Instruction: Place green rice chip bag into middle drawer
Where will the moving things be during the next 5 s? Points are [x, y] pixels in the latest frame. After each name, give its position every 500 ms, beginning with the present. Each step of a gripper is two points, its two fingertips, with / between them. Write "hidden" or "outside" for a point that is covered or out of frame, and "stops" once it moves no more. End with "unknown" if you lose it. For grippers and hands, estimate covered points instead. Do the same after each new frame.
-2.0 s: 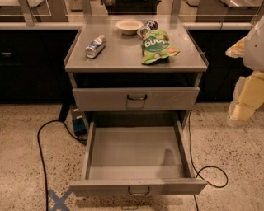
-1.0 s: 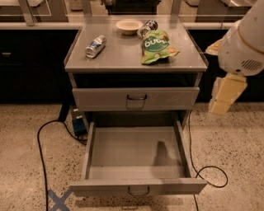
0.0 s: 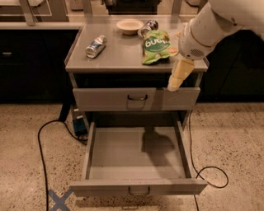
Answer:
robot gripper with yellow fingers: [172, 89]/[176, 36] [167, 87]/[170, 35] [164, 85]/[167, 35] [158, 81]/[161, 33] [153, 75]/[154, 30] [155, 68]/[157, 24] [157, 62]/[160, 18] [151, 62]/[154, 21] [147, 65]/[145, 27] [146, 67]/[142, 31] [150, 66]/[149, 29]

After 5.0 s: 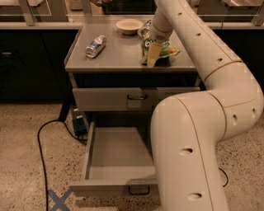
green rice chip bag: [158, 47] [157, 47] [157, 47] [157, 47] [157, 47] [156, 43] [158, 33] [150, 52] [141, 69] [137, 80] [138, 89]
robot gripper with yellow fingers: [150, 66]/[149, 29] [155, 64]/[157, 29] [156, 63]/[159, 32] [156, 61]/[159, 36] [156, 59]/[158, 42] [157, 48]/[159, 40] [162, 34]/[164, 25] [158, 53]/[160, 45] [153, 69]/[153, 61] [151, 79]/[151, 72] [152, 87]/[152, 80]

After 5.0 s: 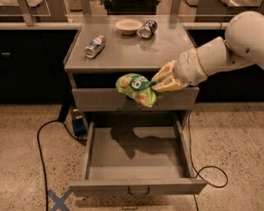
green rice chip bag: [138, 89] [148, 117] [158, 141] [155, 146] [149, 150] [145, 148] [141, 147] [135, 139] [133, 139] [134, 146] [134, 153]
robot gripper with yellow fingers: [152, 87]/[152, 80] [162, 114]/[162, 108] [171, 138]/[170, 132] [169, 144]/[168, 139] [163, 148]/[163, 143] [157, 147]/[157, 142] [150, 146]/[150, 141] [141, 139]/[142, 135] [139, 139]/[139, 136] [139, 146]/[140, 143] [140, 153]/[140, 150]

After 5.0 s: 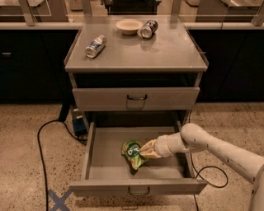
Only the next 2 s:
robot gripper with yellow fingers: [140, 153]/[140, 150] [142, 156]/[142, 153] [141, 156]/[142, 153] [144, 164]/[144, 146] [146, 171]/[145, 140]

